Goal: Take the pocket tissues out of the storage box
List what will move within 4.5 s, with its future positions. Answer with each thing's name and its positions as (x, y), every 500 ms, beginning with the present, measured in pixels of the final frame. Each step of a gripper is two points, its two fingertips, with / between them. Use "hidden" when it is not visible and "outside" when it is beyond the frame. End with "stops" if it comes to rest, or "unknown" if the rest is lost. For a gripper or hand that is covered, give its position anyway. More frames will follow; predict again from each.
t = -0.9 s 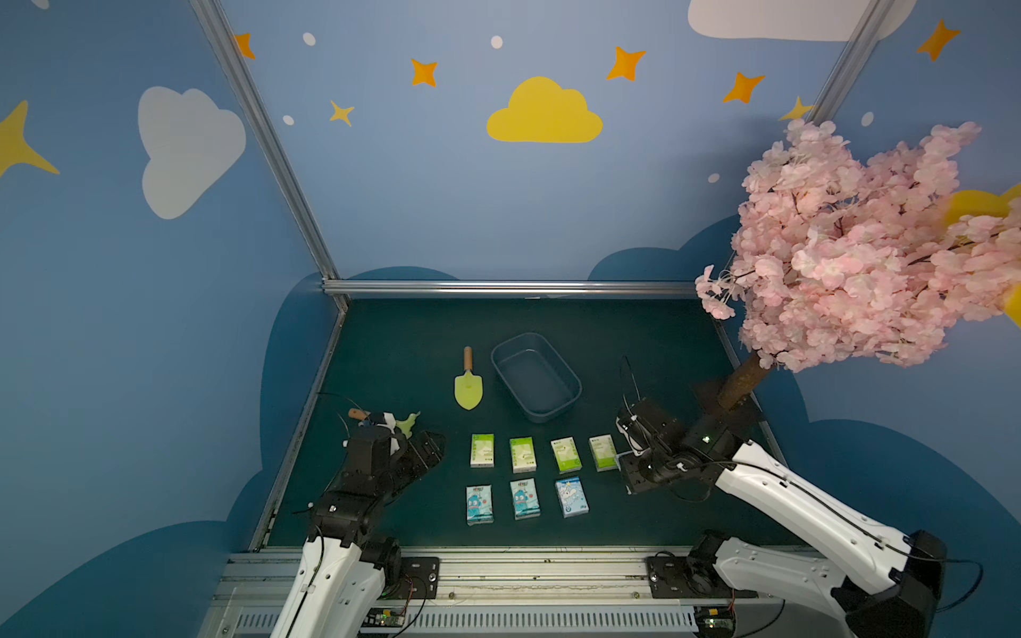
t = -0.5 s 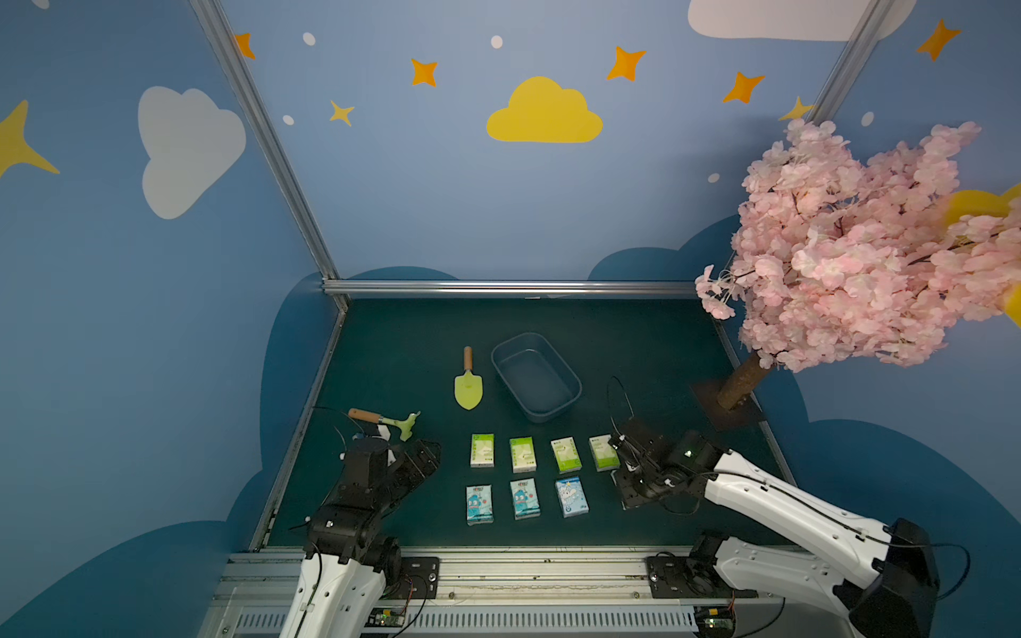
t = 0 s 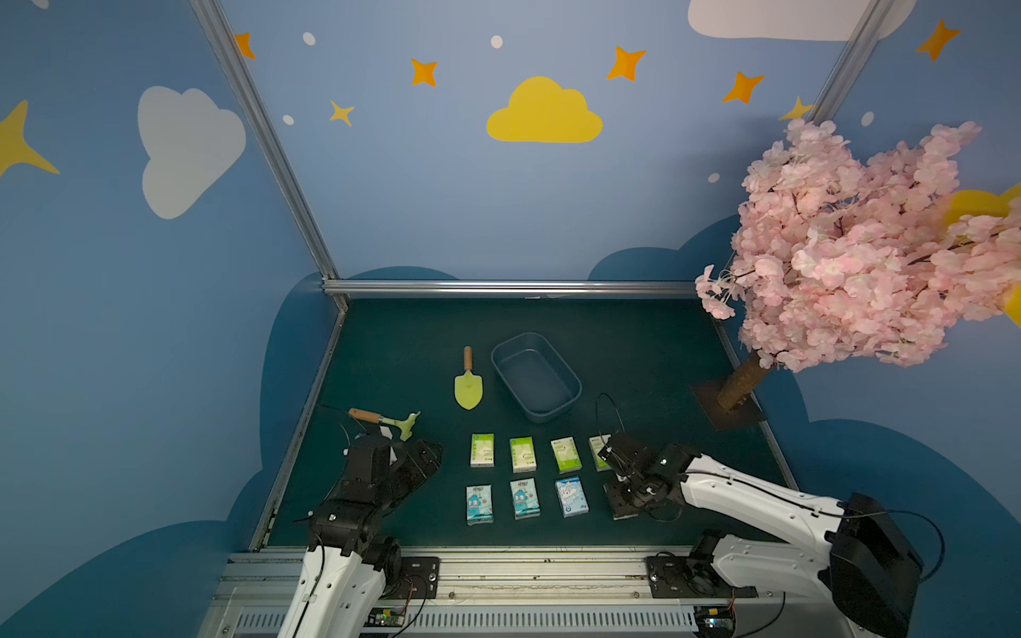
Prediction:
left gripper: (437, 467)/(432, 447) (437, 467)/(432, 447) (435, 463)/(430, 441) (429, 445)/(423, 420) (421, 436)/(415, 412) (413, 429)/(408, 406) (409, 433)/(404, 410) (410, 421)/(405, 400) (420, 417)/(415, 397) (432, 415)/(428, 396)
right gripper: (617, 517)/(606, 483) (611, 515)/(601, 483) (610, 506)/(602, 472) (623, 471)/(623, 436) (636, 448)/(640, 418) (650, 427)/(656, 403) (646, 416)/(652, 397) stops

